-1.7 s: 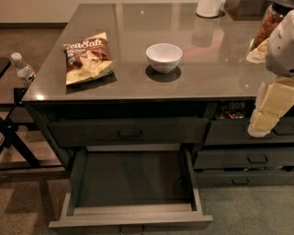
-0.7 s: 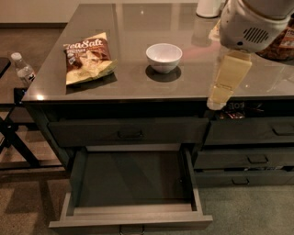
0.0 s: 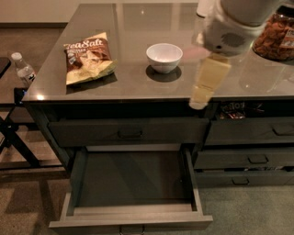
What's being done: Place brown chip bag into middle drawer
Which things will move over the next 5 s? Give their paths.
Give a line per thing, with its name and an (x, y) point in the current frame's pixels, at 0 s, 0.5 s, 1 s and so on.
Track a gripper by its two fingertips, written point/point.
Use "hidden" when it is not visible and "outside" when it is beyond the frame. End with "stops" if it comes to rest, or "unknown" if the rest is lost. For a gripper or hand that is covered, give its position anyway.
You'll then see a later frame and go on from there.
robot gripper: (197, 106)/(195, 40) (177, 94)/(181, 37) (162, 86)/(168, 33) (150, 79)/(156, 28) (138, 73)/(144, 23) (135, 64)/(142, 16) (130, 62)/(138, 16) (121, 54)/(127, 14) (114, 57)/(121, 18) (106, 61)/(113, 24) (103, 63)/(110, 28)

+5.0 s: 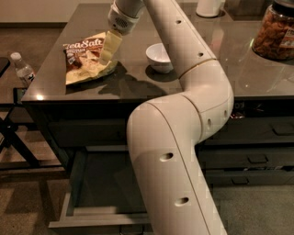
brown chip bag: (88, 60) (88, 60) (88, 60) (88, 60) (87, 58) (85, 55) (84, 53) (83, 52) (83, 51) (82, 48) (85, 45)
robot gripper: (103, 63)/(110, 28) (101, 66)/(108, 31) (100, 69)/(107, 35) (100, 72)/(107, 39) (100, 71)/(105, 44) (101, 69)/(103, 50) (102, 67)/(101, 56) (100, 63)/(100, 57) (100, 59)/(99, 54) (99, 52)/(98, 47) (100, 41)/(98, 36)

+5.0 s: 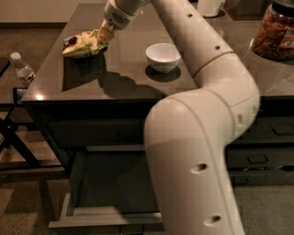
brown chip bag: (85, 45) (84, 48) (84, 49) (85, 49) (87, 56) (87, 66) (86, 74) (85, 84) (88, 94) (92, 102) (101, 112)
robot gripper: (100, 41)/(98, 36) (98, 46)/(96, 41) (98, 46)/(96, 41) (98, 40)/(96, 35) (100, 45)/(98, 39) (100, 57)/(98, 51) (99, 65)/(97, 59) (99, 76)/(98, 70) (104, 89)/(103, 82) (109, 98)/(108, 91) (116, 115)/(116, 108)

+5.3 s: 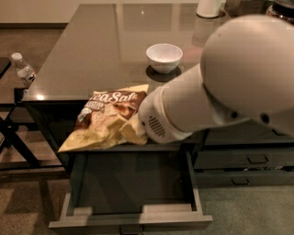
brown chip bag: (108, 120) (114, 131) (117, 137) (123, 174) (131, 190) (124, 179) (122, 179) (121, 181) (120, 178) (117, 174) (117, 174)
robot gripper: (123, 130)/(123, 123) (129, 146)/(130, 140) (132, 157)/(133, 151) (136, 162)/(137, 156) (136, 165)/(137, 158) (130, 164)/(131, 158) (126, 162)/(127, 156) (125, 163)/(126, 157) (123, 164)/(124, 158) (122, 162)/(123, 157) (121, 160)/(122, 156)

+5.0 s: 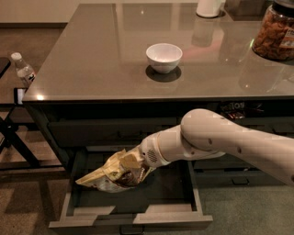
brown chip bag: (117, 174) (115, 174) (114, 175) (112, 174) (108, 170) (107, 169) (108, 172) (111, 174) (113, 174) (116, 173) (116, 166)
robot gripper: (121, 160)/(122, 156) (119, 161)/(120, 157) (117, 162)/(118, 158) (116, 162)/(116, 158) (113, 160)/(114, 156) (113, 159)/(114, 154) (113, 160)/(114, 156) (117, 163)/(118, 159) (121, 164)/(122, 159) (124, 163)/(125, 159) (123, 156)/(124, 151)

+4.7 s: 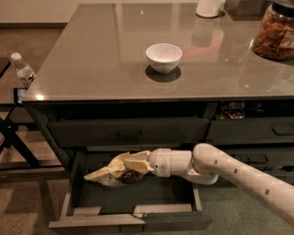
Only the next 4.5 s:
brown chip bag: (117, 171) (115, 164) (113, 156) (113, 160) (114, 165) (118, 170) (121, 175) (121, 177) (120, 180) (119, 183)
robot gripper: (124, 162)/(125, 157) (123, 153)/(124, 148) (121, 143)/(122, 139) (120, 147)/(121, 142) (122, 152)/(124, 147) (127, 158)/(128, 153) (131, 165)/(133, 161) (133, 169)/(135, 165) (133, 171)/(135, 165) (132, 173)/(135, 165)

